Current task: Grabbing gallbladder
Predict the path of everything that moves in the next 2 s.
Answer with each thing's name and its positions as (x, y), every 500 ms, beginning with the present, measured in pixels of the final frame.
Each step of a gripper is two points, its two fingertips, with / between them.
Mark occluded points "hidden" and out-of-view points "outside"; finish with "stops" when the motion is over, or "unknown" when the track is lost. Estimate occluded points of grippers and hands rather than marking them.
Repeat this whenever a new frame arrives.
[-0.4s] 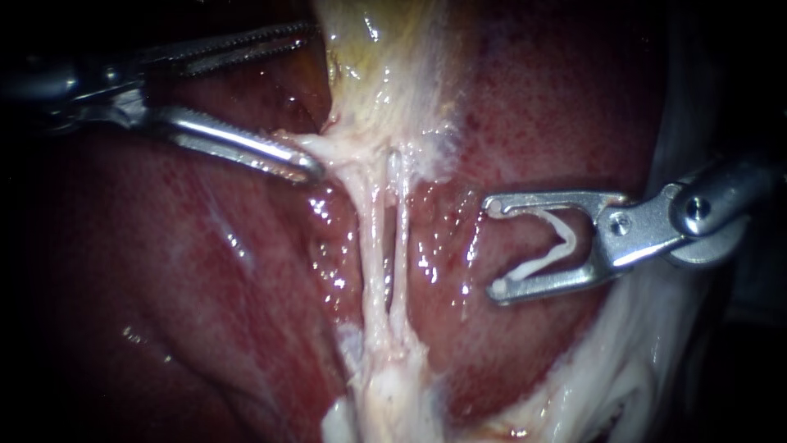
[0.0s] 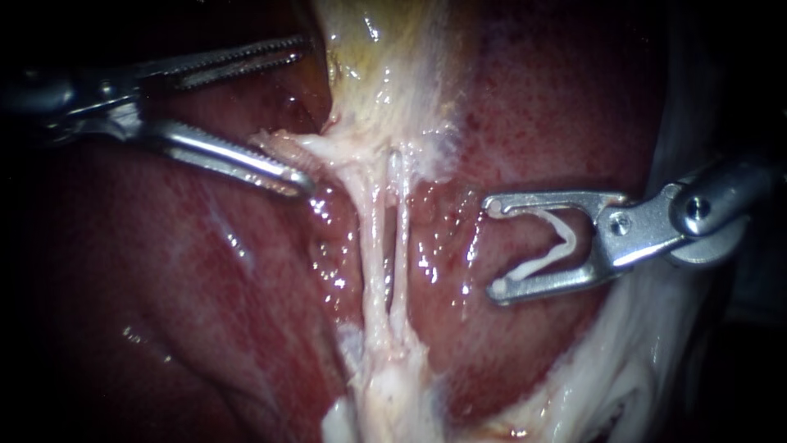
yellowish gallbladder: (391, 84) (391, 84) (391, 84) (385, 78) (375, 70)
left gripper: (305, 46)/(309, 188) (327, 122)/(321, 215) (320, 138)/(317, 182) (296, 121)/(295, 138) (267, 80)/(266, 101)

